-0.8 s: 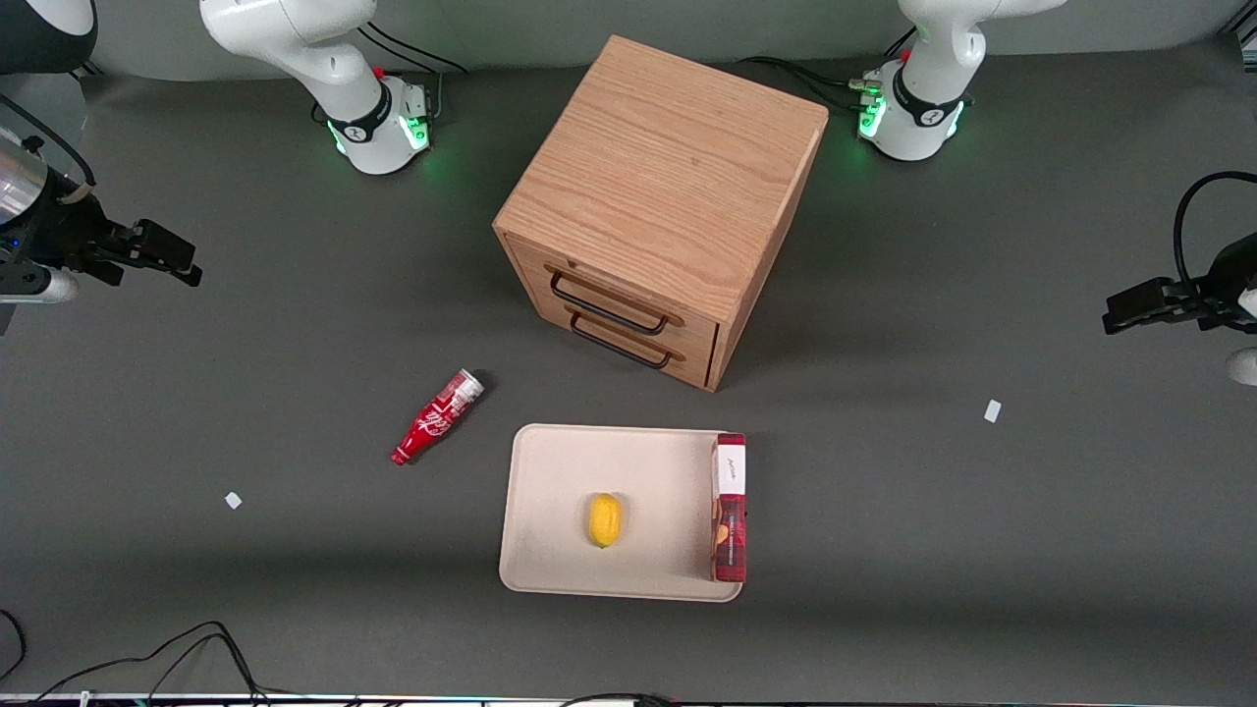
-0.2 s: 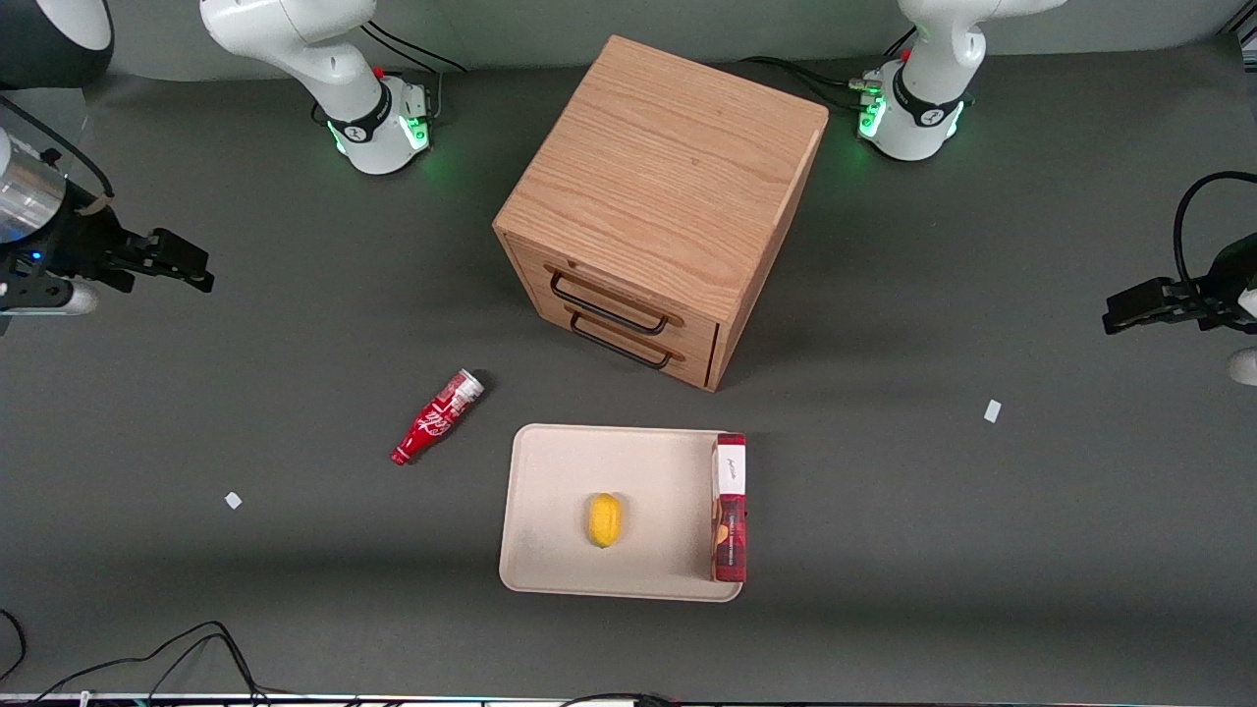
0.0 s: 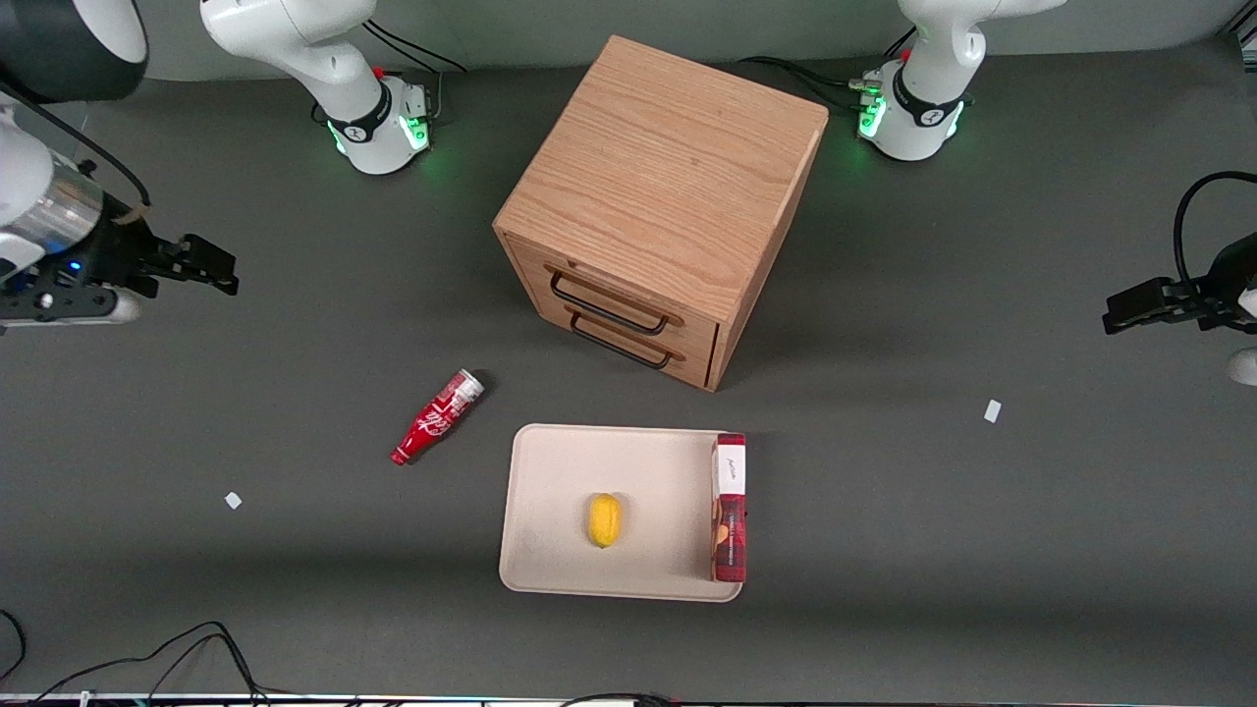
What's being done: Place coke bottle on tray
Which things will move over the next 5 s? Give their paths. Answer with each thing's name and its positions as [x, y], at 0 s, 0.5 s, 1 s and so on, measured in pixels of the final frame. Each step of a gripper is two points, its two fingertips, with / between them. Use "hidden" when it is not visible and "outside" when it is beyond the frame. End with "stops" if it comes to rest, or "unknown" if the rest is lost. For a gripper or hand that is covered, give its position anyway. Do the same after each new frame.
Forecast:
red coke bottle: [438, 416] [438, 416] [438, 416] [438, 416] [438, 416] [438, 416] [436, 418] [404, 417] [355, 418] [449, 474] [516, 501]
gripper: [162, 292]/[235, 290] [262, 319]/[325, 340] [341, 365]/[388, 399] [399, 389]/[437, 422] [419, 400]/[453, 432] [430, 408]/[453, 429] [432, 413]/[452, 431] [399, 409]/[427, 424] [340, 412]/[378, 421] [442, 472]/[481, 473] [511, 504]/[544, 502]

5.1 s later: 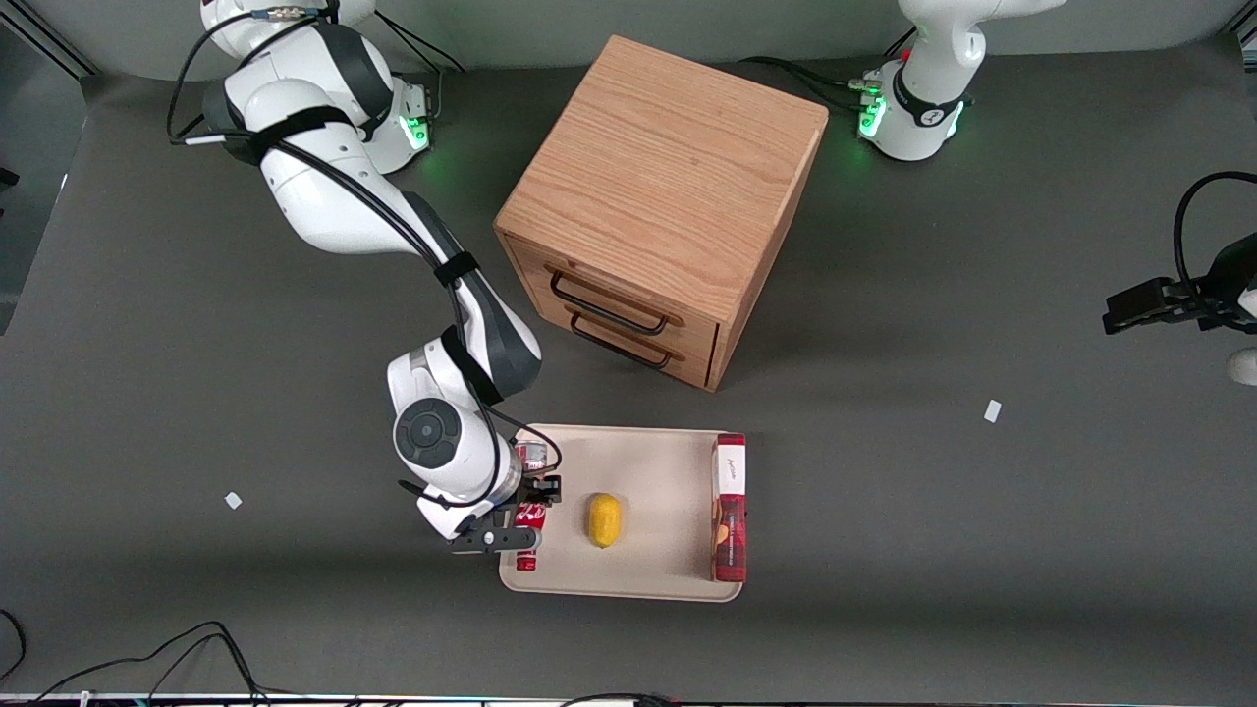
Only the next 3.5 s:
gripper: [516, 504]/[549, 502] [524, 511]/[555, 509] [516, 515]/[564, 512] [510, 519]/[562, 517] [440, 513]/[499, 515] [299, 405]/[369, 407] [185, 349]/[253, 351] [167, 293]/[233, 292]

